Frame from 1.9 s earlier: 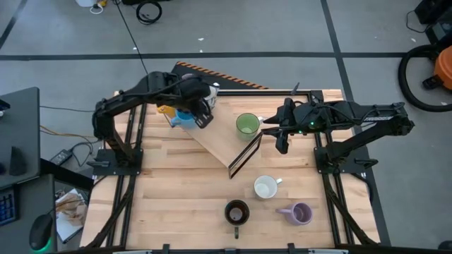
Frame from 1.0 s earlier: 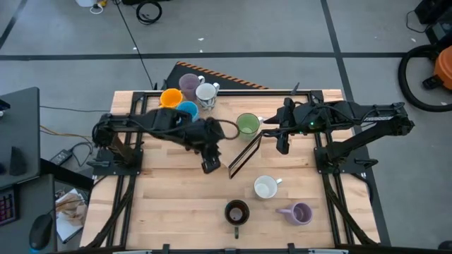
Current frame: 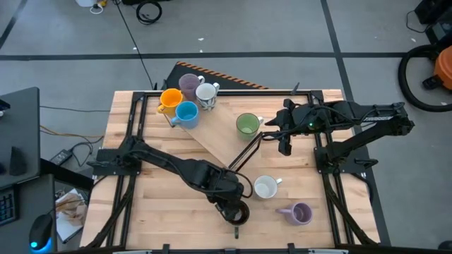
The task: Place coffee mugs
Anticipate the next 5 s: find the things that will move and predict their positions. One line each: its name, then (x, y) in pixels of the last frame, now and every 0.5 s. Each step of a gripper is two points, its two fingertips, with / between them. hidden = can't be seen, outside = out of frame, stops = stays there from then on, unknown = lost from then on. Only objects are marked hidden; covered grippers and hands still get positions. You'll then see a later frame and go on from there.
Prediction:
robot's left gripper: (222, 200)/(226, 205) (229, 206)/(233, 209) (235, 209)/(239, 212) (230, 212)/(235, 215) (218, 208)/(223, 211) (205, 185)/(209, 189) (217, 180)/(222, 183) (218, 197)/(228, 198) (225, 198)/(234, 197) (225, 206)/(233, 207) (222, 213)/(230, 214)
robot's right gripper: (264, 133)/(265, 125) (266, 135)/(267, 127) (266, 135)/(267, 127) (266, 134)/(267, 127) (265, 132)/(266, 125) (264, 129)/(266, 122) (264, 134)/(264, 127) (270, 153)/(268, 146) (275, 152)/(273, 145) stops

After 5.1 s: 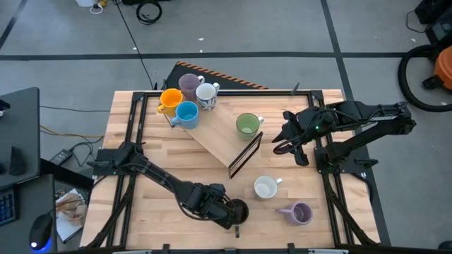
dark gray-green mug: (237, 213) (236, 214) (237, 223) (214, 204) (200, 178) (205, 145) (211, 138) (214, 141) (216, 145) stops
robot's left gripper: (222, 213)/(230, 214) (224, 223)/(232, 223) (226, 222)/(228, 222) (205, 203)/(207, 204) (187, 174)/(189, 175) (192, 137)/(194, 138) (201, 132)/(202, 133) (205, 137)/(207, 138) (206, 139)/(208, 140) stops
robot's right gripper: (274, 151)/(272, 143) (274, 151)/(272, 143) (274, 151)/(272, 143) (272, 151)/(271, 143) (270, 145)/(269, 137) (264, 136)/(265, 128) (264, 139)/(264, 131) stops

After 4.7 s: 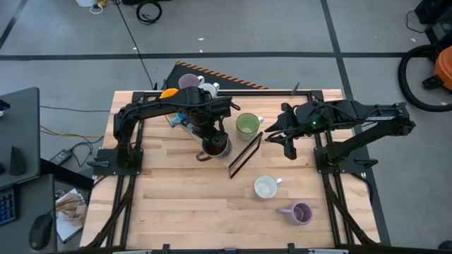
dark gray-green mug: (216, 147) (216, 147) (216, 147) (216, 147) (218, 143) (219, 139) stops
robot's left gripper: (207, 141)/(209, 142) (207, 140)/(209, 141) (207, 140)/(209, 141) (207, 140)/(209, 141) (208, 140)/(210, 141) (205, 138)/(212, 142) (209, 126)/(216, 130) (210, 139)/(216, 145) (209, 161)/(216, 168) (200, 170)/(208, 175) (201, 164)/(210, 170)

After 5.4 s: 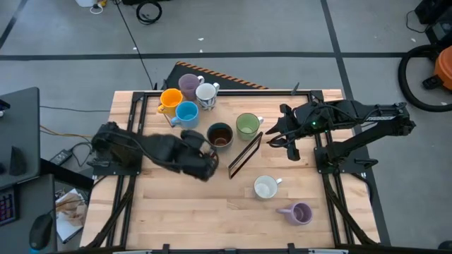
dark gray-green mug: (220, 138) (220, 138) (220, 138) (219, 137) (218, 136) (217, 135) (215, 134) (213, 134) (212, 134) (210, 132) (208, 130)
robot's left gripper: (196, 152)/(208, 158) (201, 145)/(212, 152) (202, 145)/(213, 151) (206, 149)/(217, 155) (209, 149)/(215, 152) (210, 150)/(212, 152) (205, 150)/(208, 152) (200, 147)/(202, 149) (199, 140)/(201, 142) (196, 143)/(199, 145) (195, 144)/(197, 146)

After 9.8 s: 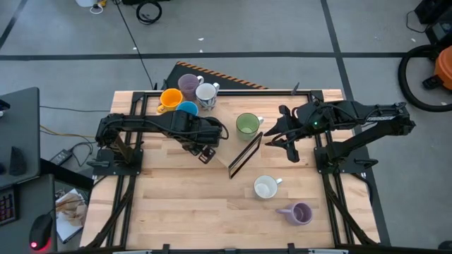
robot's left gripper: (195, 146)/(197, 148) (194, 146)/(197, 148) (190, 146)/(193, 148) (188, 145)/(191, 147) (187, 143)/(190, 145) (186, 141)/(191, 145) (185, 137)/(192, 141) (188, 135)/(195, 139) stops

